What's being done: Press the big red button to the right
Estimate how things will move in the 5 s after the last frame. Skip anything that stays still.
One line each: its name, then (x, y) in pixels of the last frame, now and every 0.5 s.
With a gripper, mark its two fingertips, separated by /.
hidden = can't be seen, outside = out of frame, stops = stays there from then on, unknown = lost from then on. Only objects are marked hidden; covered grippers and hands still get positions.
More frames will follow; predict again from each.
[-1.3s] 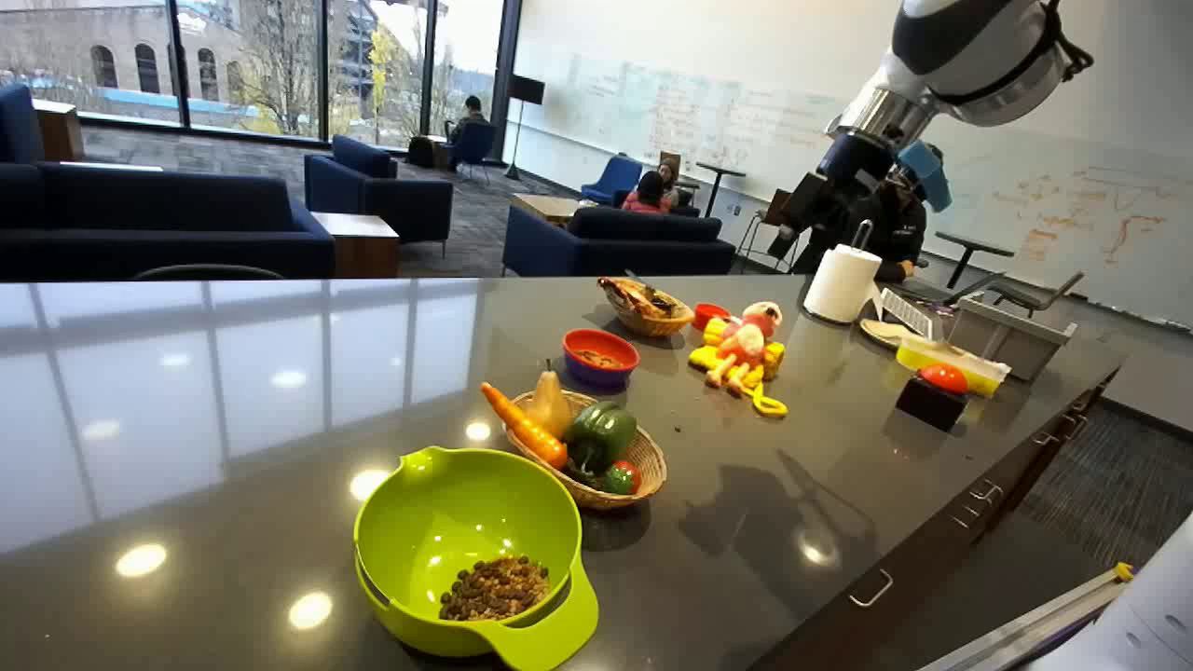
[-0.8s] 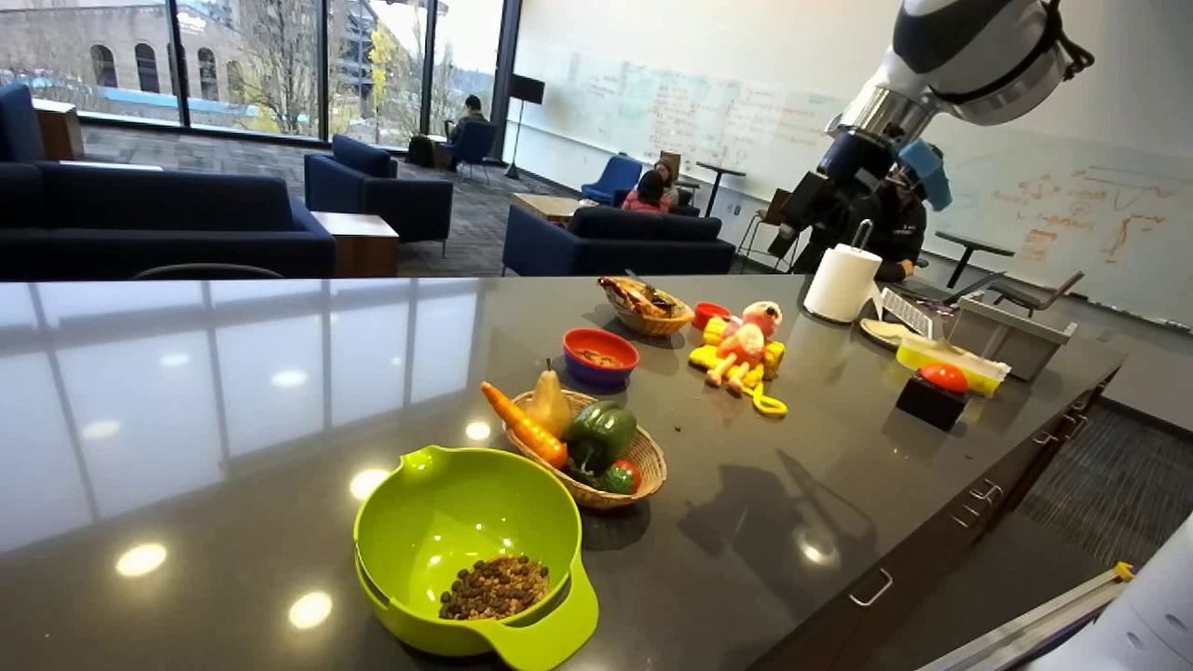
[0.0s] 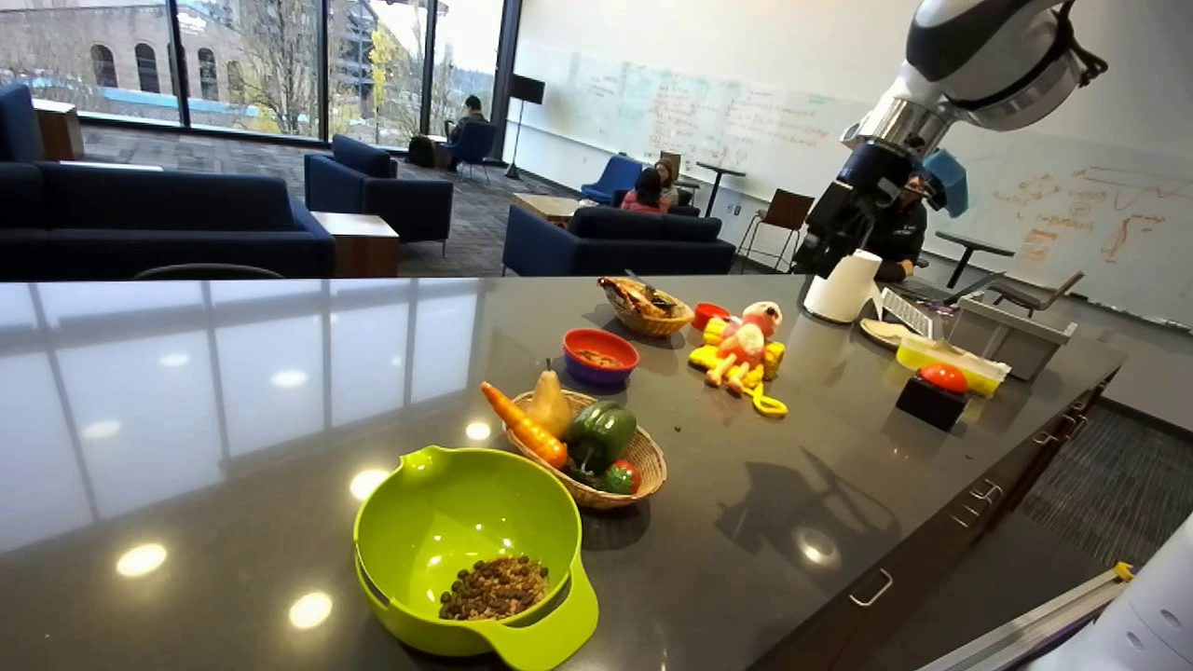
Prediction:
gripper: (816, 277)/(799, 265) (865, 284)/(850, 276) (906, 289)/(890, 280) (954, 279)/(933, 270) (993, 274)/(970, 268) (993, 291)/(969, 286) (994, 313)/(970, 307) (983, 324)/(957, 314) (966, 336)/(936, 326) (966, 363)/(940, 354) (945, 364)/(938, 362)

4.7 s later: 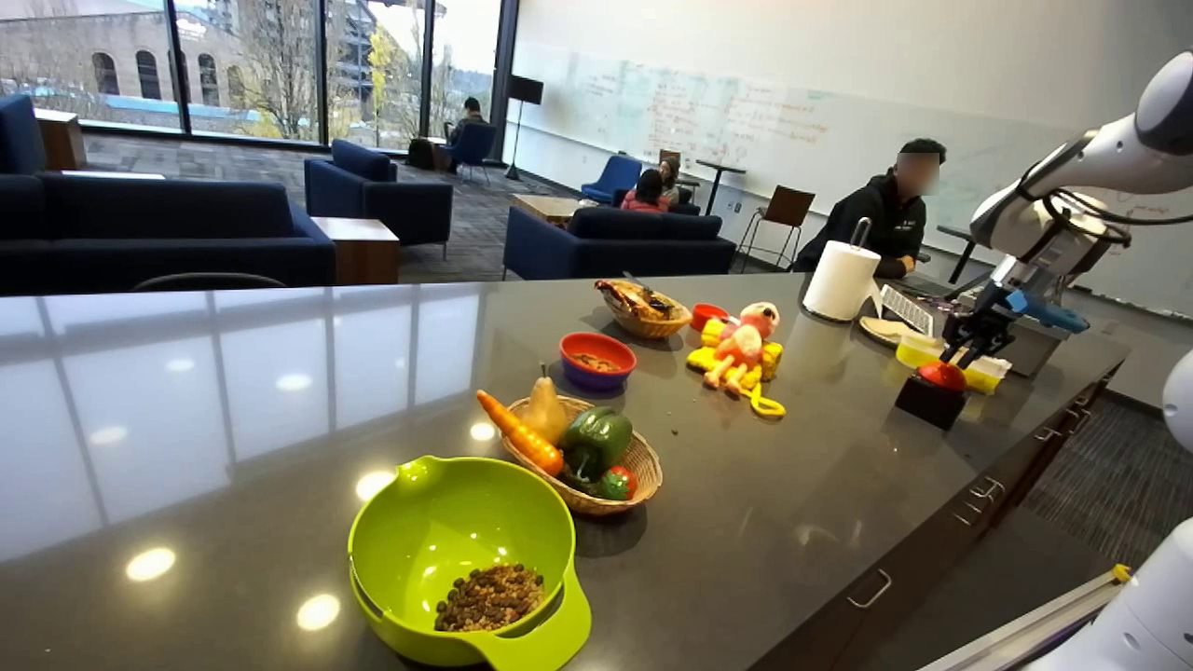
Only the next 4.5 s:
gripper: (960, 370)/(942, 363) (931, 357)/(931, 357) (922, 350)/(921, 350) (944, 350)/(943, 350) (939, 354)/(938, 353) (943, 360)/(943, 360) (945, 371)/(944, 371) (945, 377)/(944, 377) (945, 346)/(945, 346) (917, 317)/(916, 317)

